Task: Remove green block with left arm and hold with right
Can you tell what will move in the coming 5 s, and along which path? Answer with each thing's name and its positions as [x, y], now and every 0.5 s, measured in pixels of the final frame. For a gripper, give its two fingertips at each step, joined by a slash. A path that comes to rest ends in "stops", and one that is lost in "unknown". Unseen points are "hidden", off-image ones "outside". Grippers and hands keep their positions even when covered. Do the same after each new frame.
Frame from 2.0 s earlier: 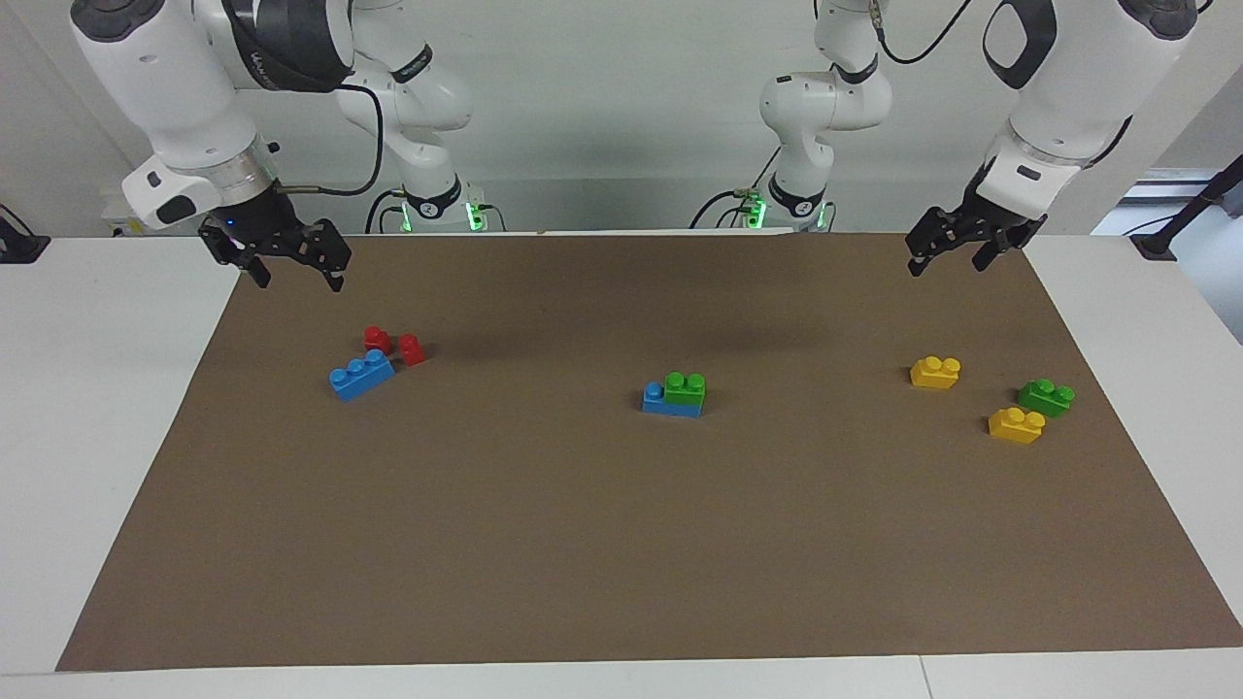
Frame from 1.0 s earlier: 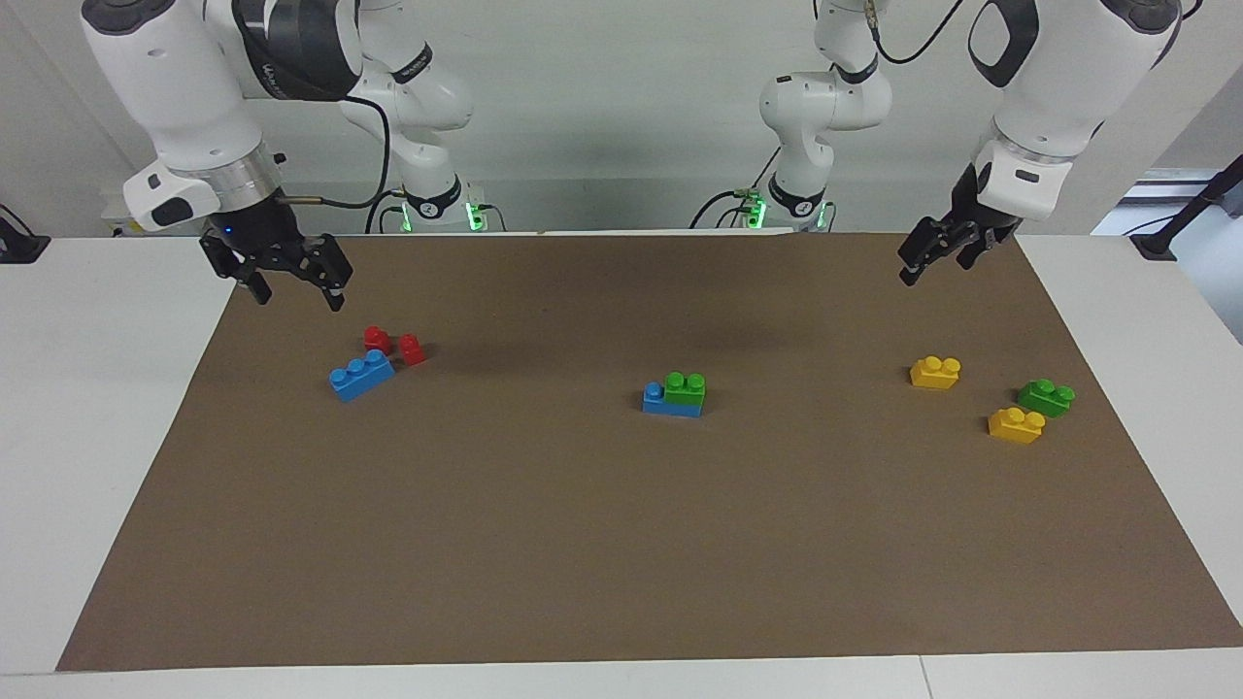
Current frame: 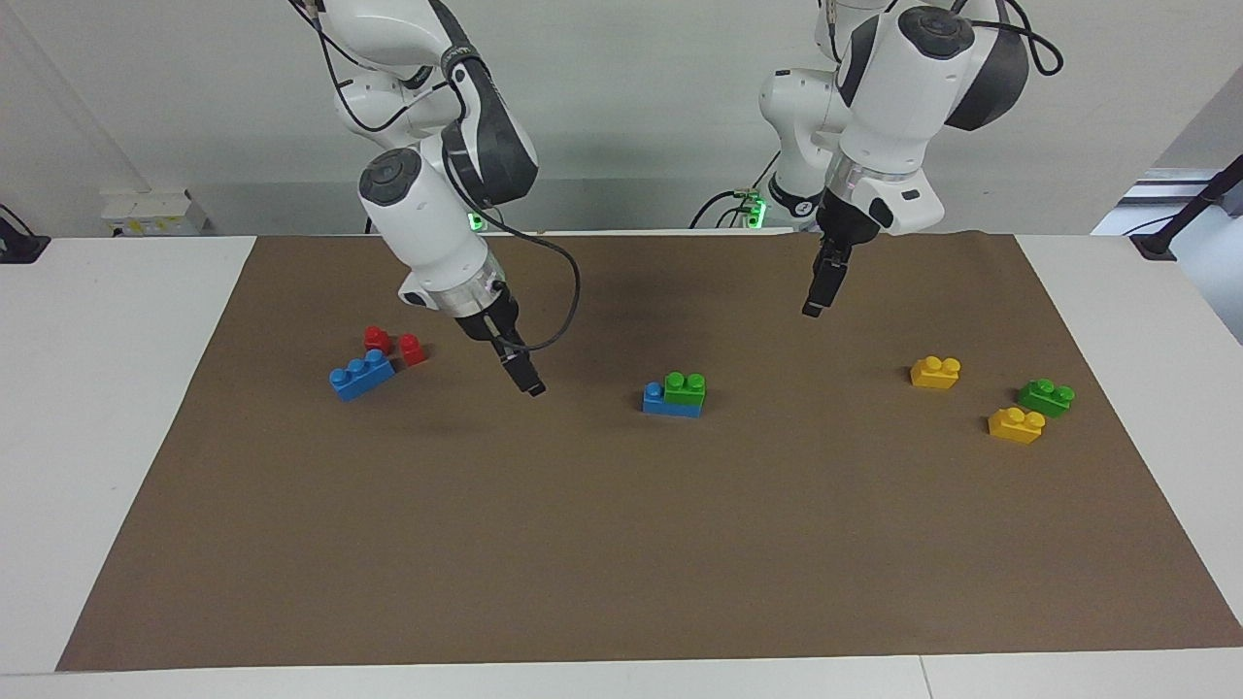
green block: [684, 388] [684, 388] [684, 388] [684, 388] [684, 388] [684, 388] [684, 388] [684, 390] [689, 387] [740, 357] [814, 353]
long blue block: [672, 402] [672, 402] [672, 402] [672, 402] [672, 402] [672, 402] [672, 402] [672, 404] [672, 404] [670, 406] [544, 414]
robot's left gripper: [815, 312]/[823, 271] [752, 339]/[748, 294] [716, 366]/[707, 321] [705, 384]/[694, 340] [700, 402]/[688, 359] [699, 408]/[687, 365] [699, 410]/[687, 367] [693, 403]/[689, 387] [699, 397]/[695, 381] [755, 366]/[751, 350] [841, 366]/[838, 349]
robot's right gripper: [520, 351]/[538, 391] [576, 349]/[581, 396] [616, 366]/[617, 412] [641, 370]/[642, 415] [651, 376]/[651, 420] [654, 392]/[654, 411] [654, 394]/[654, 410] [653, 396]/[653, 412] [656, 396]/[656, 412] [653, 397]/[652, 413] [493, 412]/[495, 430]

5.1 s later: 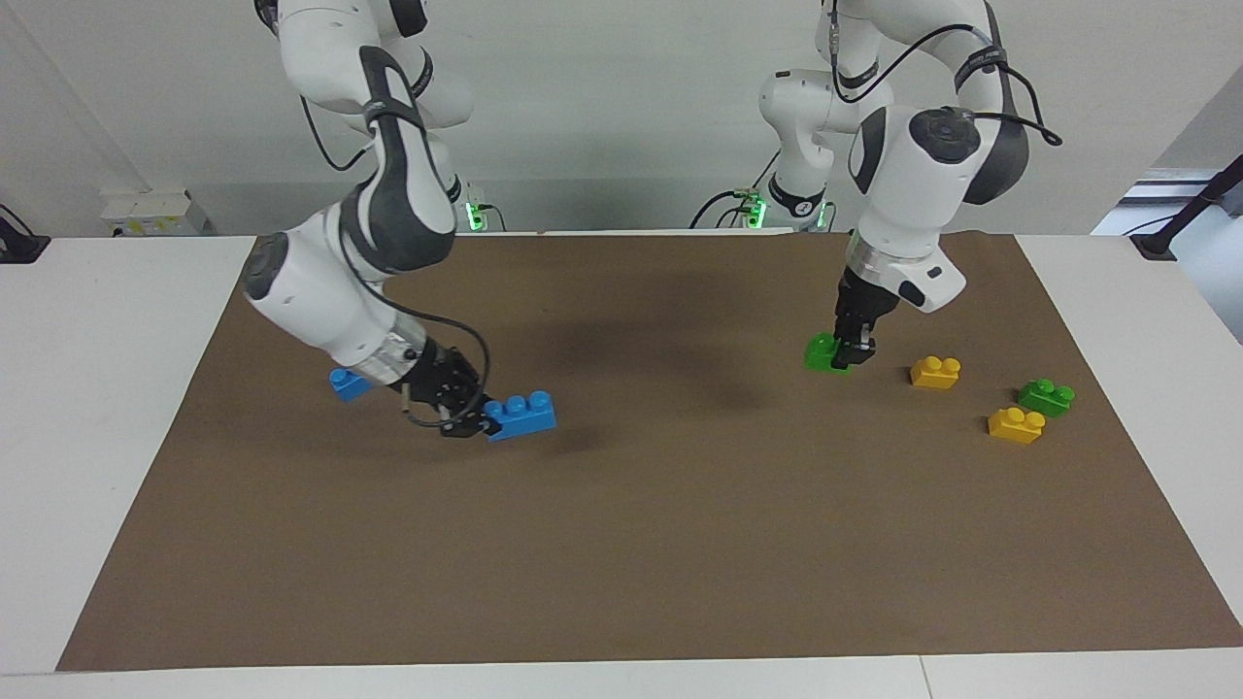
green block: [827, 353] [929, 361] [942, 395] [943, 422] [937, 446] stops
long blue block: [519, 415] [391, 424] stops
robot's left gripper: [859, 367]/[857, 350] [947, 371]/[947, 354] [956, 412]/[958, 396] [950, 446]/[951, 430] [951, 459]/[953, 443] [955, 470]/[963, 433] [973, 455]/[993, 418] [969, 363]/[1015, 339] [948, 276]/[1007, 262] [932, 265]/[991, 256] [931, 263]/[991, 258]
robot's right gripper: [458, 417]/[459, 435] [365, 422]/[365, 440] [364, 415]/[365, 432] [367, 415]/[367, 434] [350, 397]/[350, 443] [318, 328]/[355, 356] [273, 276]/[336, 283] [270, 282]/[336, 286] [258, 284]/[329, 284] stops

